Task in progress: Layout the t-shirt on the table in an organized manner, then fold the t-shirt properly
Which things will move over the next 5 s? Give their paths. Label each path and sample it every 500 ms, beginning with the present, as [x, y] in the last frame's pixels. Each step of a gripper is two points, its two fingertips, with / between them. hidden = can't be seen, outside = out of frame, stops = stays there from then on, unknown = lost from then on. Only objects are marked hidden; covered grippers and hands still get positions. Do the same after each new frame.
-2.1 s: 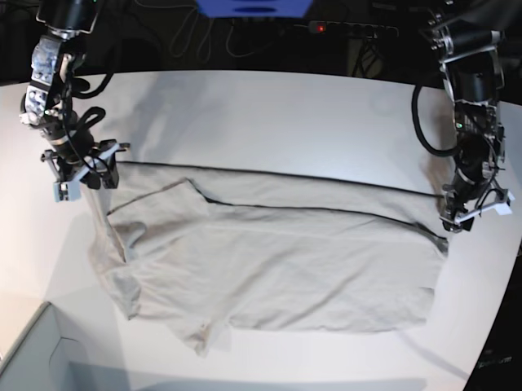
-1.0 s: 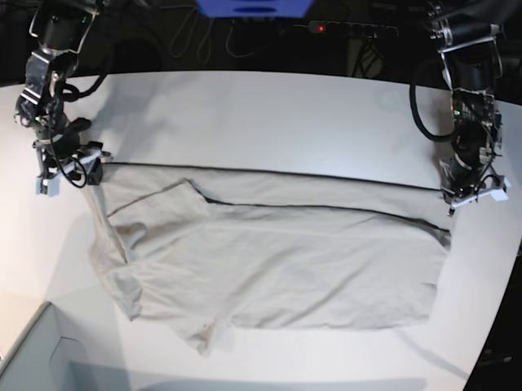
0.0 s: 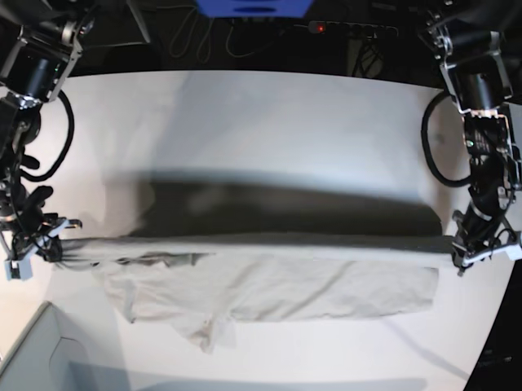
light grey t-shirt: [253, 277] [249, 268] [261, 212] [258, 182] [260, 174] [261, 167] stops
robot's left gripper: [463, 263]/[463, 264] [462, 253]/[462, 254] [465, 167]/[465, 168] [459, 122]/[458, 123] [463, 109]/[463, 110] [457, 103]/[454, 110] [497, 142]/[491, 168] [485, 227]/[461, 257] [460, 244]/[434, 255] [454, 241]/[432, 251] [442, 235]/[432, 239]
robot's right gripper: [59, 256]/[57, 256] [64, 228]/[62, 228] [77, 145]/[75, 145] [78, 103]/[75, 103] [71, 93]/[68, 93] [86, 90]/[75, 91] [55, 138]/[36, 137] [89, 225]/[70, 228] [96, 244]/[78, 242] stops

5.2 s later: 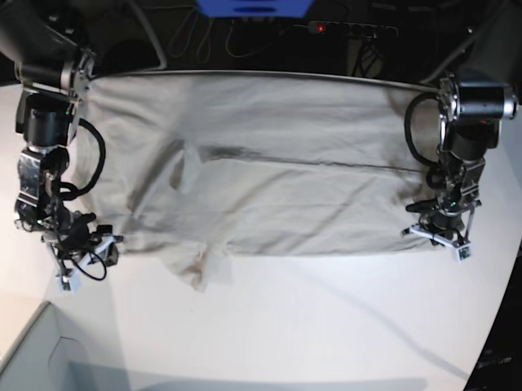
light grey t-shirt: [262, 167] [262, 167] [262, 167] [262, 167] [262, 167] [261, 176] [259, 165] [261, 143] [260, 141] stops
robot's left gripper: [437, 237]/[435, 238] [436, 238]/[435, 238] [436, 238]/[435, 238] [436, 238]/[435, 238] [436, 237]/[435, 238] [433, 247]/[431, 247] [445, 245]/[444, 245] [465, 208]/[464, 208] [464, 198]/[463, 199] [463, 195]/[463, 196] [462, 193]/[461, 194]
robot's right gripper: [113, 258]/[96, 257] [104, 249]/[89, 245] [126, 255]/[110, 255] [122, 251]/[106, 250] [113, 243]/[111, 243] [104, 252]/[102, 252] [80, 225]/[78, 225] [97, 167]/[96, 167] [102, 136]/[92, 137] [112, 192]/[90, 198] [156, 203]/[137, 209]

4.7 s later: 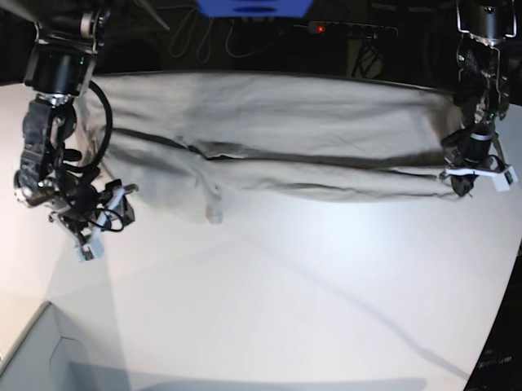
light grey t-shirt: [259, 138] [259, 138] [256, 149] [257, 163] [264, 159] [269, 147] [263, 141] [264, 137] [264, 132] [262, 129] [256, 128]
robot's left gripper: [462, 192]/[461, 192] [462, 193]/[462, 194] [462, 193]/[461, 193] [464, 224]/[463, 225] [457, 239]/[456, 240] [453, 220]/[452, 220] [441, 197]/[440, 198] [461, 190]/[460, 191] [463, 186]/[462, 187] [464, 186]/[463, 187] [442, 176]/[442, 176]
robot's right gripper: [130, 218]/[110, 224] [162, 197]/[145, 203] [143, 224]/[142, 225] [111, 263]/[110, 263] [125, 228]/[123, 229] [132, 183]/[130, 184] [140, 167]/[138, 168] [130, 159]/[128, 159] [104, 136]/[102, 137] [135, 107]/[133, 107] [134, 100]/[132, 101]

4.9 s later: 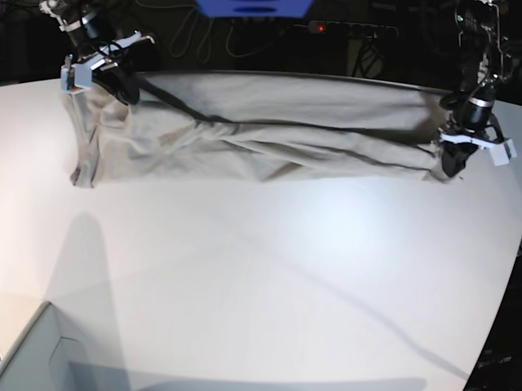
light grey t-shirt: [256, 128] [255, 128] [258, 128] [258, 128] [258, 128] [258, 128] [258, 128] [258, 128] [264, 130] [269, 133] [273, 136]
robot's left gripper: [454, 172]/[453, 173] [445, 169]/[439, 172] [500, 185]/[486, 191] [460, 185]/[447, 182] [477, 181]/[448, 174] [459, 180]/[459, 180] [469, 190]/[457, 187] [466, 179]/[445, 172] [453, 171]/[452, 170] [468, 200]/[466, 199] [474, 209]/[473, 208]
robot's right gripper: [134, 100]/[132, 101] [135, 100]/[133, 100] [135, 106]/[133, 107] [141, 112]/[139, 112] [141, 116]/[139, 117] [141, 117]/[139, 117] [141, 117]/[139, 117] [141, 116]/[140, 117] [141, 116]/[140, 116] [141, 118]/[140, 118] [141, 133]/[139, 134]

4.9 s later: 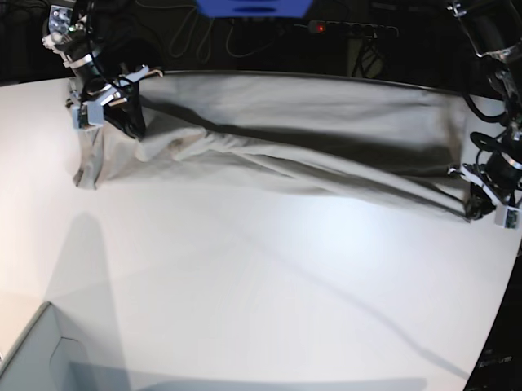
light grey t-shirt: [274, 137] [268, 132] [270, 133] [271, 134] [272, 134] [268, 132] [263, 129] stops
robot's left gripper: [473, 214]/[471, 214] [480, 180]/[478, 179] [475, 161]/[473, 161] [461, 157]/[460, 157] [483, 206]/[481, 206] [480, 190]/[478, 190] [472, 153]/[471, 153] [464, 139]/[445, 137] [475, 134]/[450, 133] [459, 137]/[436, 139] [448, 149]/[445, 150]
robot's right gripper: [141, 133]/[139, 134] [139, 133]/[137, 134] [103, 137]/[102, 138] [109, 115]/[108, 115] [124, 121]/[123, 121] [125, 121]/[124, 122] [125, 121]/[123, 121] [124, 121]/[123, 121] [127, 121]/[125, 121] [131, 117]/[129, 117] [135, 117]/[133, 117]

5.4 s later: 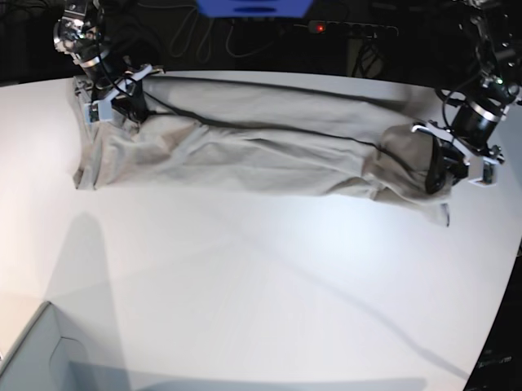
light grey t-shirt: [263, 138] [220, 138] [219, 140] [216, 141] [209, 138] [207, 139] stops
robot's left gripper: [438, 189]/[434, 188] [275, 182]/[272, 179] [250, 186]/[246, 183] [277, 205]/[273, 203] [220, 161]/[217, 159] [213, 180]/[205, 175] [219, 175]/[199, 162] [230, 194]/[208, 179] [210, 147]/[202, 140] [173, 128]/[166, 120] [220, 220]/[210, 216]

